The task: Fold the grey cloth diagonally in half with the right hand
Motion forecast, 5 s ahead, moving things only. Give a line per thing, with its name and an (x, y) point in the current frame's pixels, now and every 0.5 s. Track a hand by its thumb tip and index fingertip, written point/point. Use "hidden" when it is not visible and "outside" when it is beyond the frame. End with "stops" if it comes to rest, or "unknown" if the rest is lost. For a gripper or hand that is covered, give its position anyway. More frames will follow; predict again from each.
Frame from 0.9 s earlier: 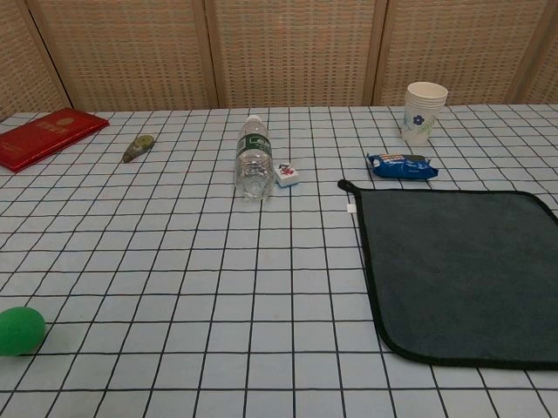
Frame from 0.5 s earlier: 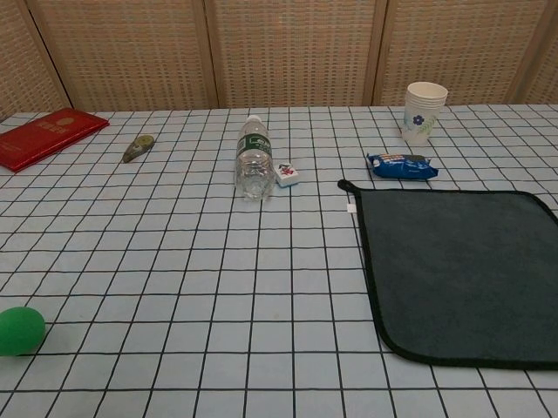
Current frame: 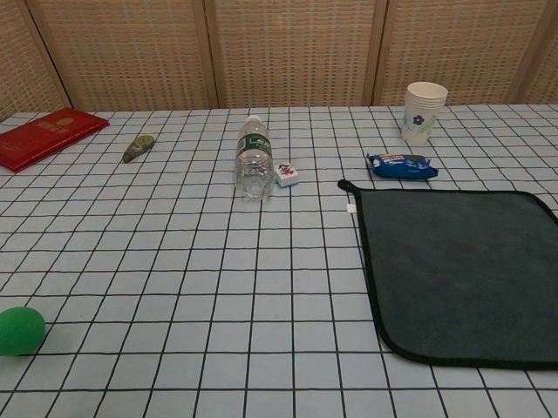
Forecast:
grey and yellow cloth: (487, 277) (487, 277) (487, 277) (485, 276) (483, 274) (483, 273) (479, 273) (460, 267) (439, 257) (427, 246) (423, 242)
right robot hand: outside outside outside outside outside outside (556, 287)/(556, 279) (496, 239)/(488, 232) (430, 216)/(423, 210) (402, 202)/(395, 195) (393, 199)/(387, 191)

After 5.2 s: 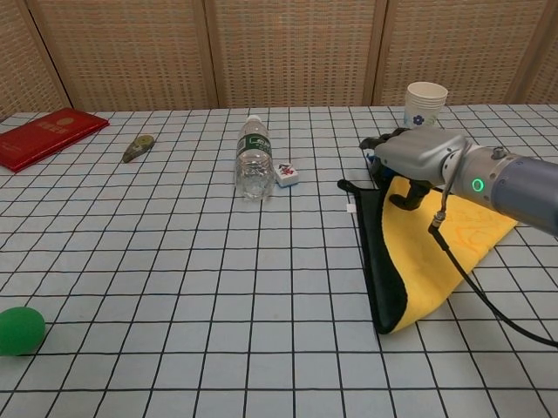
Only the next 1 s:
right robot hand: (390, 199)/(385, 191) (386, 199)/(381, 191) (390, 202)/(364, 167)

